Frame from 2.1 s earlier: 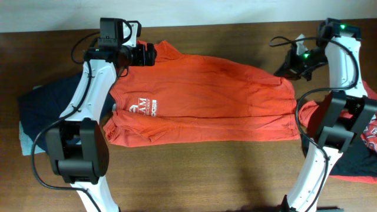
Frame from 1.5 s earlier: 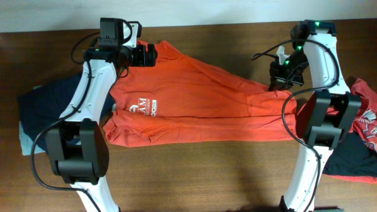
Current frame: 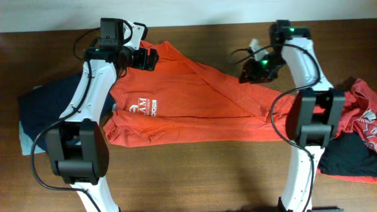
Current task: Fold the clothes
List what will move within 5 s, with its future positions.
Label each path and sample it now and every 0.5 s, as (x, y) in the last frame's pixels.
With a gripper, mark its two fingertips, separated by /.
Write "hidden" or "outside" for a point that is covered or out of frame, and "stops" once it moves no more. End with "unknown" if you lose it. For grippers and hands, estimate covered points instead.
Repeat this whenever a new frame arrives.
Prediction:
robot's left gripper: (132, 50)/(157, 56) (118, 45)/(144, 53) (111, 76)/(138, 81) (89, 68)/(127, 76) (99, 47)/(130, 54) (123, 49)/(146, 55) (123, 39)/(147, 42) (135, 46)/(141, 46) (137, 33)/(138, 33) (145, 46)/(145, 46) (139, 59)/(139, 59)
robot's right gripper: (241, 82)/(251, 82) (235, 58)/(246, 55) (242, 53)/(254, 49) (242, 57)/(254, 53) (242, 60)/(254, 56) (243, 66)/(256, 63) (246, 69)/(259, 65) stops

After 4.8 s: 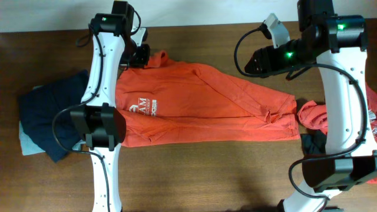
orange T-shirt: (194, 104) (195, 105) (197, 108) (199, 111) stops
robot's left gripper: (143, 65)/(143, 65) (138, 55)/(138, 55) (142, 59)/(142, 59) (137, 88)/(140, 89) (81, 75)/(104, 76) (123, 101)/(139, 103) (132, 101)/(143, 107) (138, 108)/(147, 115) (129, 108)/(129, 108) (133, 103)/(141, 108) (136, 109)/(138, 110)
robot's right gripper: (246, 70)/(259, 67) (246, 70)/(259, 67) (246, 70)/(259, 67) (247, 70)/(261, 67) (249, 70)/(264, 66) (253, 69)/(272, 68) stops

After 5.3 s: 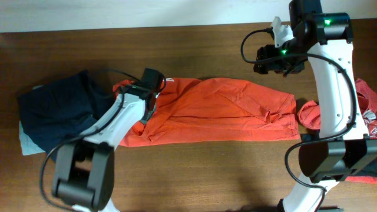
robot's left gripper: (131, 109)/(131, 109) (121, 113)/(121, 114) (131, 114)/(139, 119) (151, 118)/(159, 122) (140, 118)/(149, 120) (154, 122)/(159, 124) (162, 119)/(166, 120) (153, 121)/(158, 122) (156, 124)/(158, 124) (170, 126)/(170, 126) (174, 135)/(174, 135)

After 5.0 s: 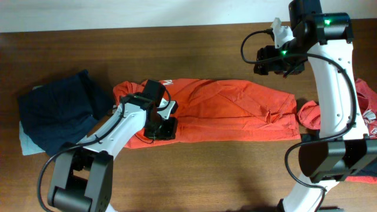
robot's left gripper: (174, 135)/(174, 135) (154, 126)/(164, 126) (156, 120)/(168, 120) (161, 123)/(171, 123) (175, 124)/(175, 124) (178, 136)/(188, 136) (143, 102)/(155, 102) (128, 100)/(137, 99) (126, 95)/(126, 95) (119, 88)/(119, 88) (119, 89)/(119, 89)
robot's right gripper: (255, 71)/(273, 70) (255, 71)/(273, 70) (255, 71)/(273, 70) (255, 71)/(273, 71) (255, 71)/(273, 71) (255, 71)/(273, 71) (255, 71)/(273, 71) (255, 71)/(273, 70) (262, 70)/(281, 70) (268, 96)/(286, 101) (276, 104)/(290, 110)

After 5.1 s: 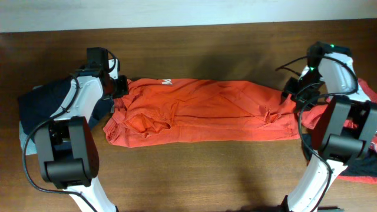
robot's right gripper: (280, 103)/(293, 111) (276, 104)/(285, 111) (275, 100)/(284, 108) (277, 98)/(285, 107) (279, 95)/(286, 102) (279, 93)/(286, 99) (281, 98)/(288, 104) (279, 96)/(285, 101) (280, 99)/(286, 104) stops

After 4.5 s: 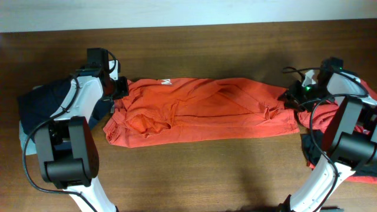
orange T-shirt: (200, 110) (200, 111) (200, 111) (200, 111) (201, 110) (206, 104) stops
crumpled red garment: (349, 117) (349, 117) (349, 117) (349, 117) (349, 117) (349, 117) (349, 117) (349, 117) (349, 117) (352, 120) (356, 123)
dark garment: (343, 154) (343, 154) (343, 154) (343, 154) (343, 154) (343, 154) (343, 154) (343, 154) (344, 155) (347, 160) (350, 165)
robot's left gripper: (120, 90)/(120, 90) (120, 90)/(120, 90) (120, 90)/(120, 90) (120, 90)/(120, 90) (120, 90)/(120, 90) (120, 90)/(120, 90) (120, 90)/(120, 90) (120, 90)/(120, 90) (120, 90)/(120, 90) (105, 73)/(122, 70) (134, 66)/(136, 67)
robot's right gripper: (279, 100)/(285, 105) (281, 100)/(286, 105) (281, 97)/(287, 102) (279, 99)/(281, 101) (288, 92)/(289, 92) (295, 72)/(296, 73) (277, 88)/(283, 98) (280, 99)/(280, 99) (297, 95)/(297, 95) (306, 91)/(318, 100) (316, 116)/(317, 117)

